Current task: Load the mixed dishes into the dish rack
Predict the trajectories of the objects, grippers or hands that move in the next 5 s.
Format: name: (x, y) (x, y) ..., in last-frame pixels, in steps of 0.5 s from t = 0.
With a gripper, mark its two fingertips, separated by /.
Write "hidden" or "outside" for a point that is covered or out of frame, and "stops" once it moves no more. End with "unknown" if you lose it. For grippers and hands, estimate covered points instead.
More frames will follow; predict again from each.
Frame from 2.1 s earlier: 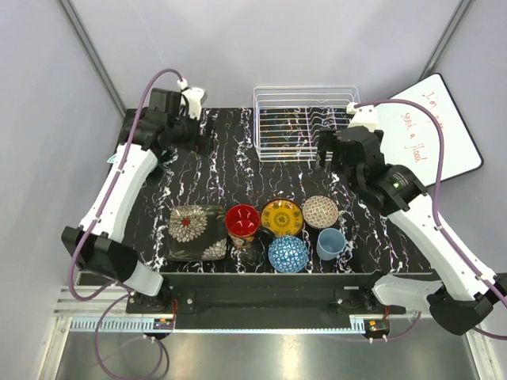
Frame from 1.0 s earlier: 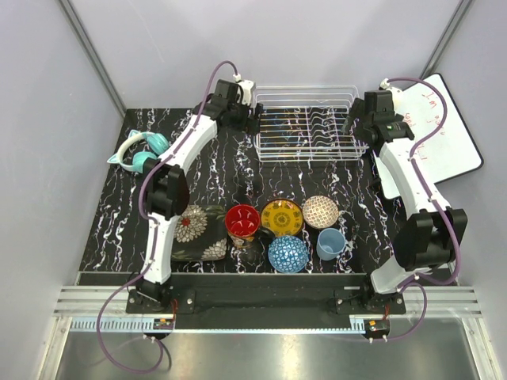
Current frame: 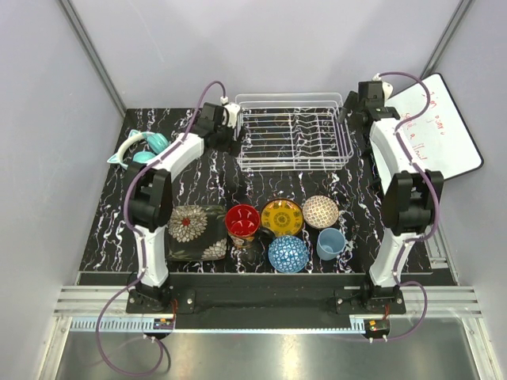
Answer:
white wire dish rack: (293, 132) (274, 140) (267, 146) (264, 148) (262, 152) (263, 156) stops
beige patterned bowl: (320, 211) (320, 211) (320, 211) (320, 211) (320, 211) (320, 211) (320, 211) (322, 206) (328, 177) (327, 117) (305, 131)
robot's left gripper: (217, 142)/(238, 151) (196, 152)/(219, 160) (190, 161)/(213, 169) (181, 161)/(204, 168) (188, 166)/(211, 172) (191, 177)/(214, 183) (182, 152)/(206, 156) (175, 148)/(200, 153) (191, 104)/(215, 114) (260, 145)/(275, 165) (257, 169)/(272, 190)
robot's right gripper: (344, 120)/(368, 131) (330, 144)/(353, 154) (316, 163)/(339, 172) (314, 179)/(336, 188) (316, 170)/(338, 178) (323, 195)/(347, 203) (323, 212)/(343, 221) (326, 220)/(328, 221) (345, 192)/(346, 192) (343, 112)/(344, 112) (325, 125)/(326, 125)

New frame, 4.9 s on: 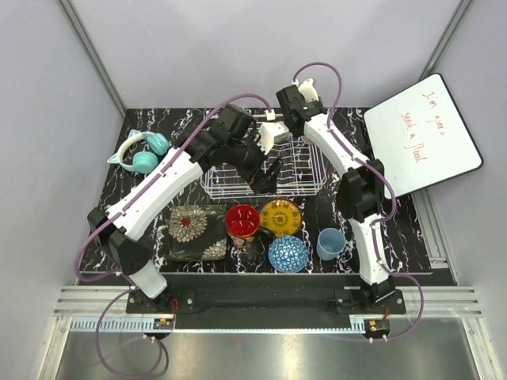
beige patterned bowl: (305, 131) hidden hidden (302, 160) stops
blue patterned bowl with red and white outside: (288, 254) (288, 254) (288, 254) (288, 254) (288, 254) (288, 254) (288, 254) (289, 252) (292, 241) (292, 218) (303, 141)
robot's left gripper: (260, 170)/(275, 190) (242, 176)/(258, 202) (251, 184)/(264, 210) (270, 198)/(279, 224) (285, 222)/(287, 251) (296, 234)/(296, 264) (294, 245)/(296, 275) (287, 252)/(289, 277) (292, 258)/(292, 258) (295, 243)/(295, 243) (305, 138)/(305, 138)
robot's right gripper: (330, 124)/(330, 124) (312, 137)/(312, 137) (301, 144)/(319, 133) (348, 115)/(380, 122) (357, 155)/(388, 166) (367, 157)/(398, 169) (376, 157)/(408, 171) (374, 160)/(405, 173) (375, 162)/(405, 175) (372, 164)/(402, 176) (365, 174)/(393, 185)

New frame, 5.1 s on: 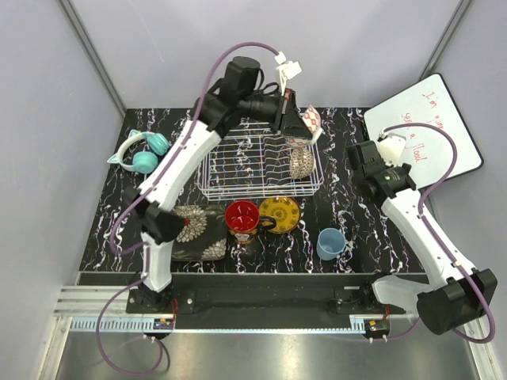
beige patterned bowl: (302, 162) (302, 162) (302, 162) (302, 161) (301, 154) (300, 148) stops
blue patterned bowl with red and white outside: (305, 127) (314, 152) (311, 161) (308, 165) (305, 168) (302, 170) (303, 170) (303, 172) (303, 172) (303, 172) hidden
robot's left gripper: (312, 136)/(312, 136) (319, 151)/(319, 151) (317, 161)/(318, 161) (317, 161)/(317, 161) (311, 168)/(311, 168) (309, 170)/(309, 170) (306, 170)/(316, 163) (293, 145)/(304, 144) (201, 153)/(218, 155) (163, 194)/(181, 206) (156, 220)/(172, 232)
robot's right gripper: (363, 177)/(391, 189) (363, 179)/(390, 191) (367, 177)/(393, 190) (366, 175)/(392, 187) (366, 171)/(392, 184) (365, 171)/(391, 184) (361, 173)/(387, 185) (349, 173)/(375, 183) (325, 155)/(348, 163) (285, 164)/(306, 164) (267, 199)/(287, 192)

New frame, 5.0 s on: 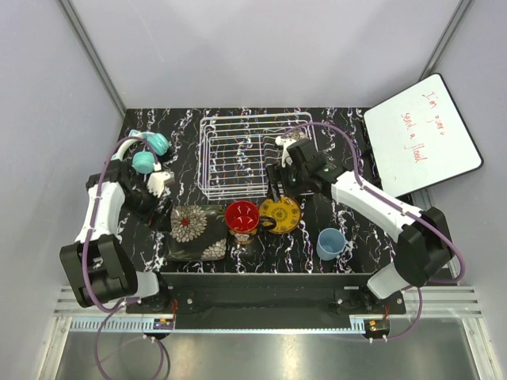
black square floral plate: (197, 233) (197, 233) (197, 234) (196, 242) (196, 242) (198, 249) (191, 229) (185, 218) (192, 211) (198, 204) (202, 199)
red mug with black handle: (244, 220) (244, 220) (245, 220) (250, 222) (255, 222) stops
robot's left gripper: (155, 219)/(171, 231) (161, 221)/(176, 230) (171, 221)/(183, 228) (179, 222)/(181, 223) (177, 224)/(183, 227) (184, 233)/(184, 233) (174, 209)/(174, 209) (167, 199)/(167, 199) (170, 194)/(170, 194) (177, 185)/(177, 185) (180, 180)/(180, 180)
robot's right gripper: (268, 196)/(287, 190) (254, 205)/(272, 196) (252, 208)/(268, 200) (261, 216)/(276, 208) (267, 214)/(286, 205) (270, 205)/(290, 197) (264, 197)/(284, 189) (236, 192)/(257, 180) (222, 196)/(239, 183) (232, 193)/(249, 184) (224, 183)/(237, 177)

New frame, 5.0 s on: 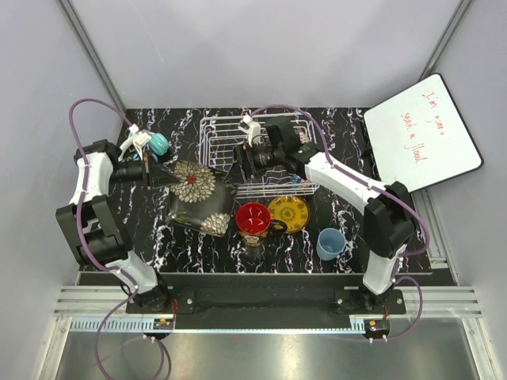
black square floral plate: (202, 199) (200, 187) (200, 184) (211, 163) (239, 127) (257, 113) (266, 109) (273, 101) (279, 95) (279, 100) (281, 109)
robot's left gripper: (180, 180)/(180, 180) (179, 169)/(179, 169) (182, 163)/(182, 163) (181, 157)/(181, 157) (182, 159)/(184, 164) (192, 166)/(193, 169) (196, 159)/(212, 163) (190, 159)/(209, 159) (200, 171)/(219, 173) (203, 171)/(217, 179) (199, 169)/(209, 178)
robot's right gripper: (224, 183)/(237, 177) (224, 185)/(234, 181) (213, 181)/(221, 178) (219, 178)/(221, 177) (262, 119)/(265, 118) (271, 121)/(273, 118) (291, 92)/(293, 89) (292, 90)/(294, 87) (295, 90)/(297, 87) (294, 96)/(295, 93) (296, 104)/(297, 102)

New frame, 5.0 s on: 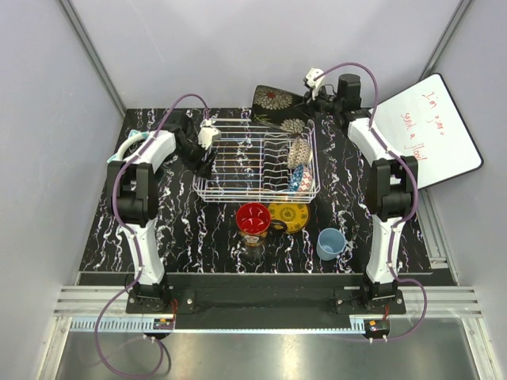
white wire dish rack: (257, 161) (257, 161) (256, 161) (256, 161) (255, 161) (255, 161) (255, 161) (255, 161) (255, 161) (256, 157) (262, 150)
blue patterned bowl with red and white outside: (300, 180) (299, 181) (299, 181) (299, 181) (299, 183) (299, 183) (299, 183) (299, 183) (299, 182) (299, 175) (305, 169)
black square floral plate: (281, 109) (282, 113) (283, 124) (281, 130) (281, 137) (281, 142) (281, 142) (281, 142) (281, 142) (281, 136) (289, 130)
robot's left gripper: (199, 169)/(210, 178) (198, 168)/(209, 178) (198, 169)/(209, 179) (197, 168)/(208, 179) (195, 168)/(207, 179) (199, 166)/(213, 177) (198, 171)/(214, 180) (195, 177)/(212, 184) (194, 182)/(211, 188) (203, 162)/(220, 168) (213, 151)/(230, 156)
robot's right gripper: (295, 104)/(297, 102) (296, 106)/(297, 104) (298, 119)/(299, 116) (295, 125)/(296, 121) (295, 140)/(310, 120) (297, 136)/(317, 122) (305, 152)/(328, 152) (316, 176)/(324, 177) (313, 183)/(318, 184) (314, 174)/(314, 174) (320, 169)/(320, 169)

